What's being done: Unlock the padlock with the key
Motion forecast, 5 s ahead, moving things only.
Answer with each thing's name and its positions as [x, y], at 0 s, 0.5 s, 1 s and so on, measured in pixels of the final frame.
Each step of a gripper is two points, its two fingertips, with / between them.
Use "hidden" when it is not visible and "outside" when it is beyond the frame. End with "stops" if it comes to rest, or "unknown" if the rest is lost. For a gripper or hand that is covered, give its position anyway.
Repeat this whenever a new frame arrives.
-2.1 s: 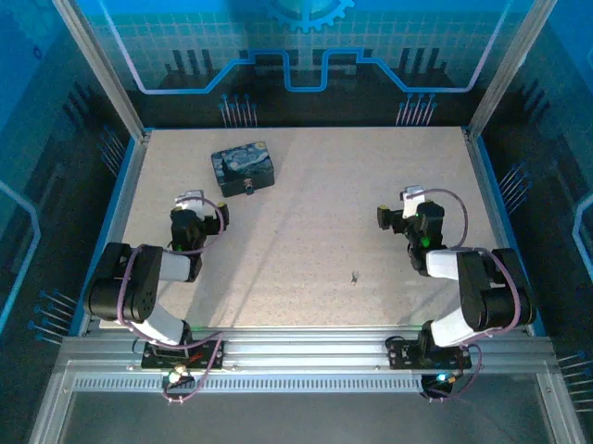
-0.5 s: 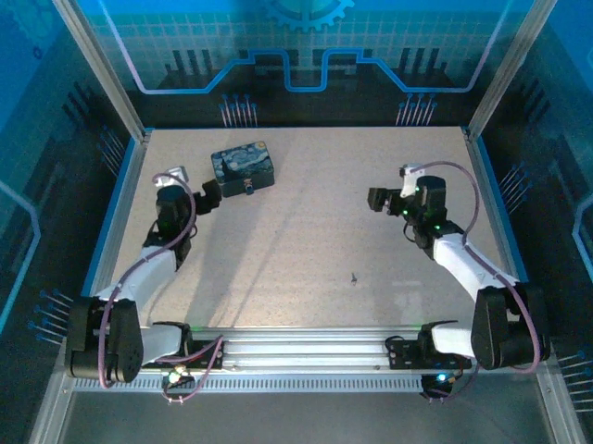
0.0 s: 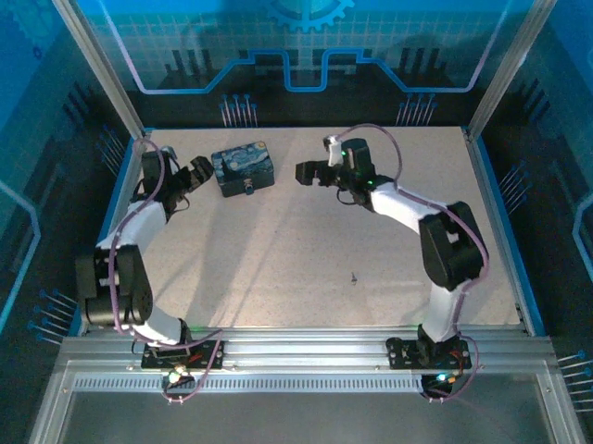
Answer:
blue Starry Night tin box: [243, 169] [243, 169] [250, 170] [272, 180] [297, 194] stops
small blue padlock: [249, 189] [249, 189] [253, 190] [268, 201] [289, 215] stops
robot's left gripper: [183, 183]/[206, 166] [204, 184]/[223, 166] [220, 176]/[238, 162] [243, 179]/[263, 168] [268, 191]/[290, 182] [255, 190]/[280, 182] [262, 223]/[287, 215] stops
robot's right gripper: [298, 169]/[322, 167] [259, 160]/[280, 161] [252, 164]/[272, 166] [277, 189]/[297, 190] [301, 206]/[323, 208] [328, 211]/[355, 210] [345, 275]/[370, 270] [349, 282]/[366, 277] [349, 283]/[361, 279] [352, 281]/[358, 279] [355, 279]/[356, 279]

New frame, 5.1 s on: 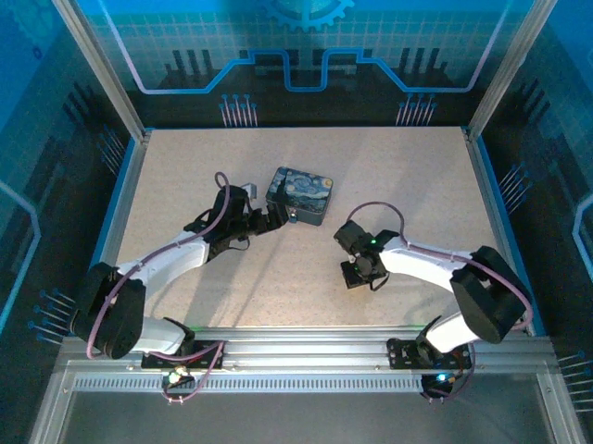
robot's left gripper: [259, 223]/[285, 214] [278, 221]/[298, 212] [311, 219]/[324, 214] [321, 216]/[326, 215] [323, 208]/[323, 208] [323, 203]/[323, 203] [323, 204]/[323, 204] [321, 205]/[321, 205] [314, 205]/[321, 205] [280, 211]/[302, 213] [272, 221]/[295, 224]
robot's right gripper: [356, 278]/[356, 278] [342, 242]/[342, 242] [327, 226]/[327, 226] [326, 228]/[326, 228] [331, 220]/[337, 217] [323, 218]/[327, 215] [320, 221]/[323, 219] [321, 220]/[322, 219] [326, 220]/[326, 219] [324, 211]/[324, 211] [312, 191]/[312, 191]

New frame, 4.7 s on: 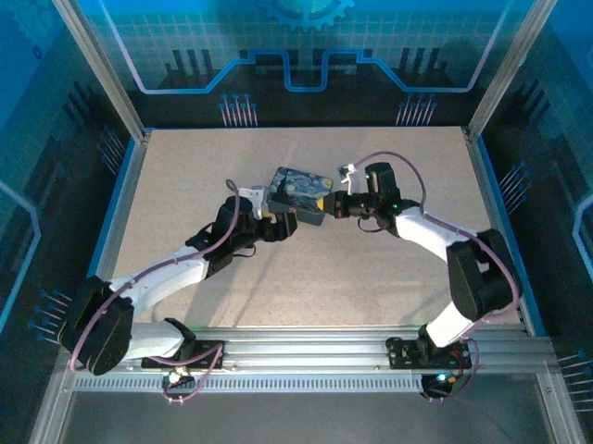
robot's left gripper: [271, 217]/[294, 218] [273, 224]/[295, 226] [277, 222]/[297, 224] [283, 216]/[301, 218] [287, 219]/[301, 221] [289, 218]/[299, 218] [292, 218]/[300, 218] [295, 219]/[301, 219] [298, 220]/[303, 220] [302, 222]/[306, 221] [301, 226]/[305, 225]
robot's right gripper: [320, 203]/[320, 203] [311, 189]/[311, 189] [311, 195]/[311, 195] [311, 195]/[311, 195] [311, 195]/[311, 195] [309, 196]/[309, 196] [307, 197]/[307, 197] [305, 197]/[306, 197] [309, 200]/[309, 200] [319, 229]/[319, 229] [318, 238]/[318, 238]

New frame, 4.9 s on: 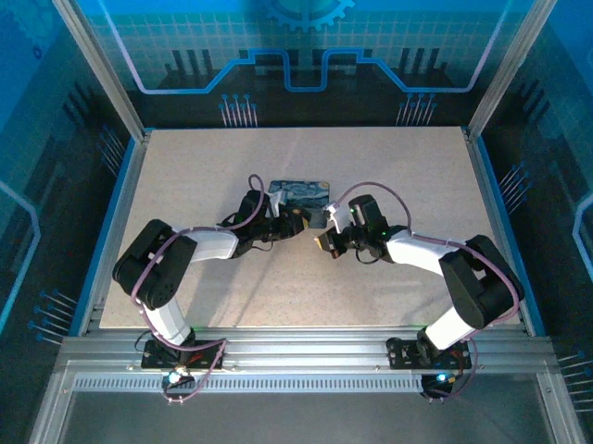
robot's left gripper: [301, 225]/[305, 224] [301, 227]/[304, 226] [301, 227]/[304, 226] [301, 227]/[304, 226] [301, 226]/[304, 225] [301, 225]/[304, 224] [302, 225]/[305, 224] [300, 223]/[303, 222] [300, 230]/[309, 227] [290, 242]/[300, 233] [292, 246]/[298, 236]
robot's right gripper: [318, 240]/[318, 240] [317, 238]/[318, 238] [315, 237]/[315, 236] [314, 235]/[314, 235] [313, 233]/[313, 233] [312, 231]/[312, 231] [310, 229]/[310, 229] [307, 227]/[307, 227] [308, 232]/[308, 232] [310, 242]/[310, 242] [307, 245]/[307, 245]

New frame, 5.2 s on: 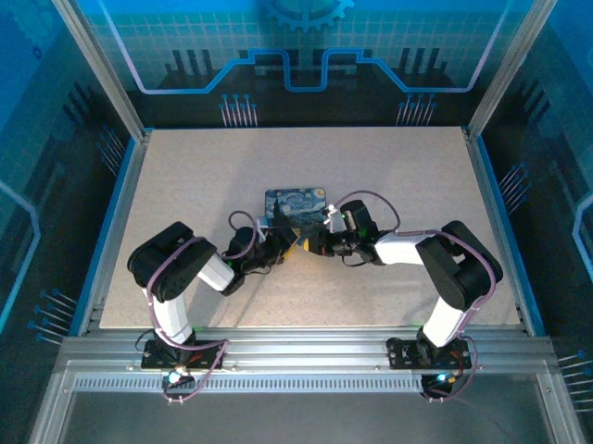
robot's right gripper: [306, 246]/[306, 246] [304, 247]/[304, 247] [311, 239]/[321, 236] [313, 238]/[325, 220] [308, 252]/[315, 232] [303, 251]/[308, 236] [302, 244]/[304, 239] [303, 241]/[303, 240] [302, 240]/[303, 240] [300, 242]/[300, 242] [300, 244]/[300, 244]

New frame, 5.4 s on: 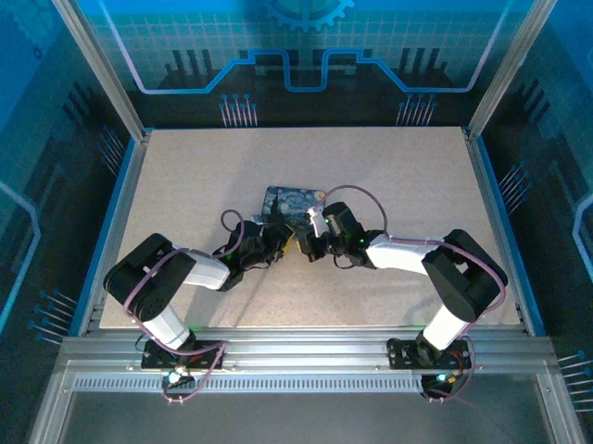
small blue padlock: [295, 236] [296, 235] [305, 235] stops
robot's left gripper: [291, 239]/[294, 232] [290, 242]/[295, 231] [267, 233]/[278, 220] [250, 231]/[266, 219] [241, 223]/[260, 210] [251, 212]/[271, 201] [266, 217]/[279, 210] [269, 223]/[280, 216] stops
robot's right gripper: [300, 243]/[300, 243] [301, 241]/[301, 241] [311, 243]/[311, 243] [311, 247]/[311, 247] [314, 246]/[319, 248] [315, 233]/[326, 235] [309, 218]/[321, 220] [307, 218]/[319, 218] [312, 225]/[323, 226] [310, 229]/[318, 230] [307, 230]/[313, 232]

